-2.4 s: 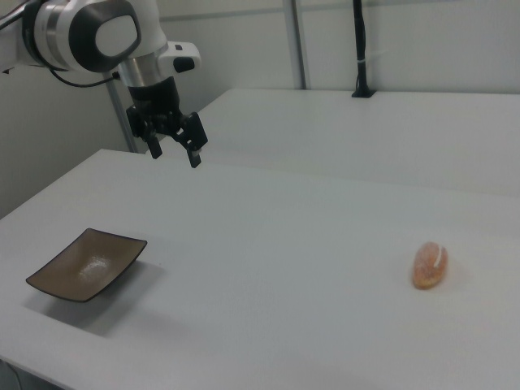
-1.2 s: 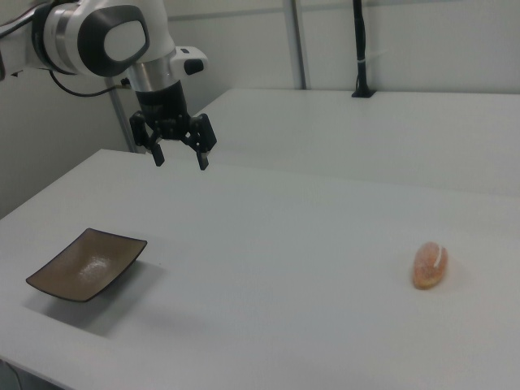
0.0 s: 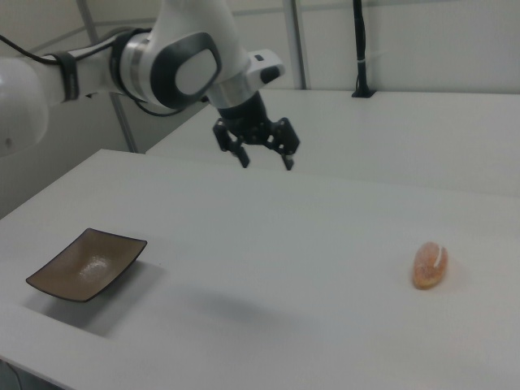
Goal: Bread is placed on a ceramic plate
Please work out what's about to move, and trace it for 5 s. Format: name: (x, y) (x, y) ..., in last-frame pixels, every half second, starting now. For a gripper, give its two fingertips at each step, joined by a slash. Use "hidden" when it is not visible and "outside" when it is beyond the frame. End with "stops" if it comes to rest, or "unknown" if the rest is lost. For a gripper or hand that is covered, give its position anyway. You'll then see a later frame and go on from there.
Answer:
bread roll: (430, 265) (430, 265) (430, 265) (430, 265) (429, 265) (429, 264) (428, 262) (417, 236) (371, 207) (279, 172) (196, 164)
gripper: (289, 167)/(249, 166) (355, 176)/(315, 173) (412, 202)/(372, 198) (434, 237)/(394, 231) (446, 256)/(407, 248) (447, 264)/(410, 256) (440, 264)/(420, 260) (438, 249)/(422, 246) (391, 201)/(376, 199) (287, 163)/(270, 161) (199, 164)/(182, 163)

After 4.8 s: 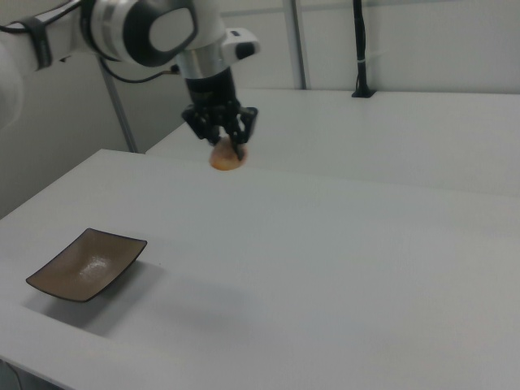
bread roll: (229, 153) (157, 178) (85, 202) (80, 233) (86, 255) (89, 260) (92, 265) stops
gripper: (238, 159)/(222, 157) (156, 173)/(141, 171) (91, 204)/(77, 203) (85, 244)/(73, 243) (98, 257)/(88, 256) (99, 266)/(89, 266) (102, 264)/(81, 264) (103, 240)/(83, 237) (115, 177)/(101, 166) (142, 165)/(125, 152) (180, 168)/(149, 160)

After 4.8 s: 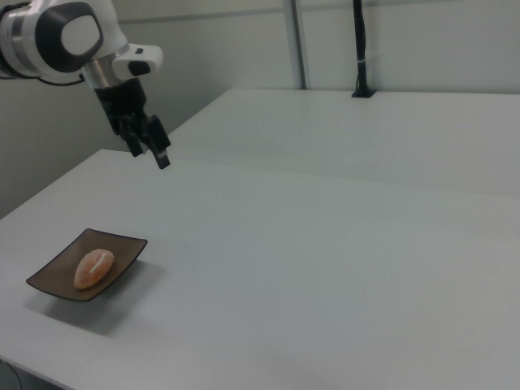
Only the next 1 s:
gripper: (165, 167)/(140, 156) (191, 169)/(153, 166) (197, 172)/(158, 169)

